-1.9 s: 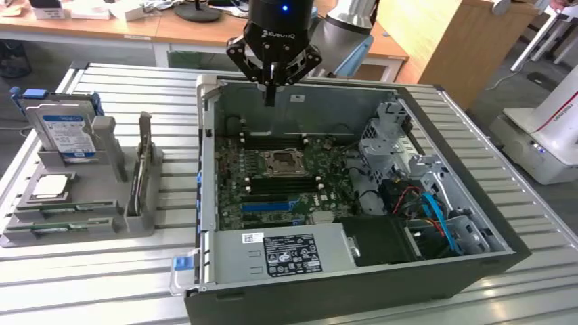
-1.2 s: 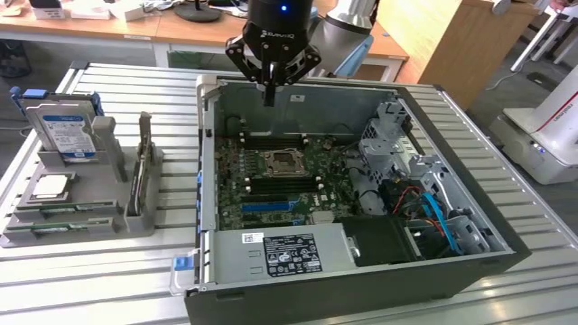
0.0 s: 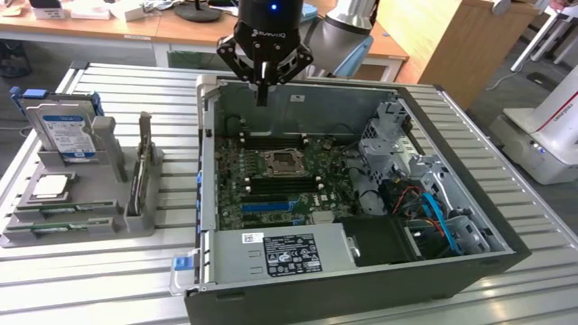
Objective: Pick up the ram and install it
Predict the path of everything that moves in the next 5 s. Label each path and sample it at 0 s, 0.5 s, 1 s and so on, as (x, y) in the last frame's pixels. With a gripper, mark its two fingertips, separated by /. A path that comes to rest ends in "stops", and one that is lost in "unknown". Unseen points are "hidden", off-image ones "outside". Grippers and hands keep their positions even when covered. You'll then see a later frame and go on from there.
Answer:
black two-finger gripper: (259, 105)/(265, 105) (255, 105)/(260, 105) (250, 105)/(256, 105) (246, 104)/(252, 104) (242, 104)/(247, 104) (237, 104)/(242, 104) (232, 104)/(237, 104) (226, 104)/(231, 104) (220, 104)/(225, 104) (213, 104)/(219, 104) (206, 104)/(212, 104)

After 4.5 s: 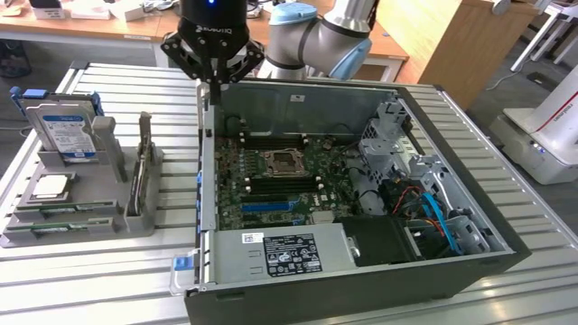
black two-finger gripper: (213, 104)/(219, 104) (206, 104)/(212, 104) (199, 103)/(205, 103) (192, 103)/(198, 103) (184, 103)/(191, 103) (177, 103)/(183, 103) (170, 103)/(176, 103) (162, 102)/(168, 102) (154, 102)/(160, 102) (146, 102)/(152, 102) (137, 102)/(143, 102)

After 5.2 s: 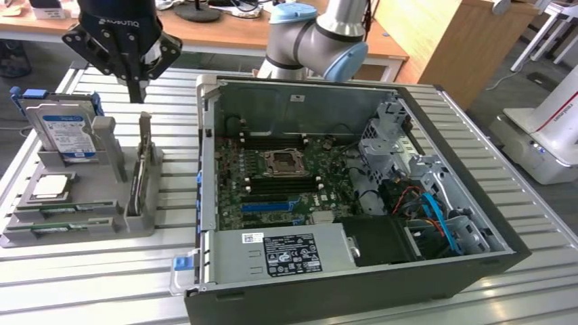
black two-finger gripper: (134, 102)/(140, 102) (125, 101)/(131, 101) (115, 101)/(122, 101) (106, 101)/(112, 101) (97, 101)/(104, 101) (89, 101)/(95, 101) (79, 101)/(86, 101) (70, 100)/(77, 100) (61, 100)/(68, 100) (55, 100)/(61, 100) (50, 100)/(57, 100)

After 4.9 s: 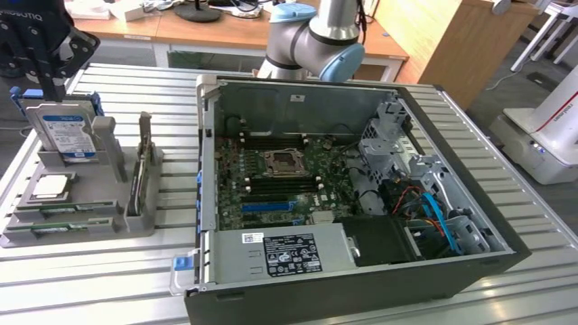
black two-finger gripper: (51, 100)/(57, 100) (49, 100)/(55, 100) (47, 100)/(53, 100) (44, 100)/(51, 100) (42, 100)/(49, 100) (41, 100)/(47, 100) stops

